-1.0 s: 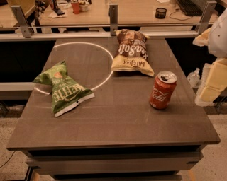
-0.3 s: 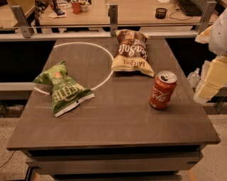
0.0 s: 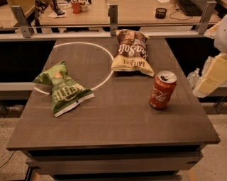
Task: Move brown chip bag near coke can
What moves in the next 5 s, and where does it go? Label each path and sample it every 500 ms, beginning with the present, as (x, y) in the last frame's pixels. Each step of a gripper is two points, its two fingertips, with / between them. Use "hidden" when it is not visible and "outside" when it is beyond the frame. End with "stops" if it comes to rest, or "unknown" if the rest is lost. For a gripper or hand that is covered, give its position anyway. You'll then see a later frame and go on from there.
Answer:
robot gripper with yellow fingers: (196, 95)/(198, 84) (191, 82)/(193, 73) (186, 69)/(187, 62) (180, 57)/(181, 52) (175, 45)/(174, 41) (159, 42)/(160, 39) (143, 46)/(145, 42) (130, 50)/(133, 46) (122, 55)/(126, 49) (121, 63)/(125, 55) (124, 64)/(128, 57)

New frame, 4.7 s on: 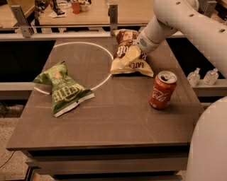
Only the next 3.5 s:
brown chip bag: (131, 54) (135, 53) (139, 52) (142, 52) (140, 56) (137, 59) (136, 62) (136, 64)
robot gripper with yellow fingers: (120, 65)/(125, 57) (126, 63)/(130, 57) (132, 62)/(135, 57) (137, 61)/(139, 57) (137, 64)/(139, 61) (135, 68)/(137, 65) (135, 71)/(137, 68) (135, 74)/(137, 70)

